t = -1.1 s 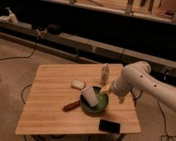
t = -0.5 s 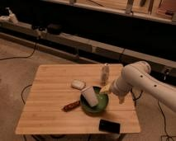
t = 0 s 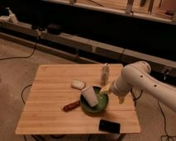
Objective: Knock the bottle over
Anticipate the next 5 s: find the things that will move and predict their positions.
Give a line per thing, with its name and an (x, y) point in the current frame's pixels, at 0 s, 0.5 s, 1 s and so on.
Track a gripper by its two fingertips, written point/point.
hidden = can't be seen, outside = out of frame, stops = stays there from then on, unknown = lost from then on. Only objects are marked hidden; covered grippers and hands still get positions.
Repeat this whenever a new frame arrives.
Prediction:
robot's right gripper: (120, 102)/(101, 94) (120, 102)/(101, 94) (120, 102)/(101, 94) (131, 99)/(113, 88) (142, 92)/(128, 81) (138, 73)/(134, 71) (137, 70)/(135, 68) (136, 68)/(134, 66) (134, 70)/(132, 68) (129, 68)/(128, 67) (124, 65)/(123, 64)

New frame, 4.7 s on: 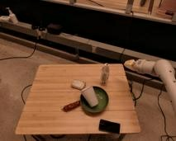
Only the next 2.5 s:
clear plastic bottle: (105, 74) (105, 74) (105, 74) (105, 74) (105, 74) (94, 81)
robot's right gripper: (126, 66)/(125, 64) (125, 65)/(123, 64) (119, 66)/(118, 64) (117, 66)/(115, 65) (112, 68)/(111, 67) (97, 77)/(96, 76)

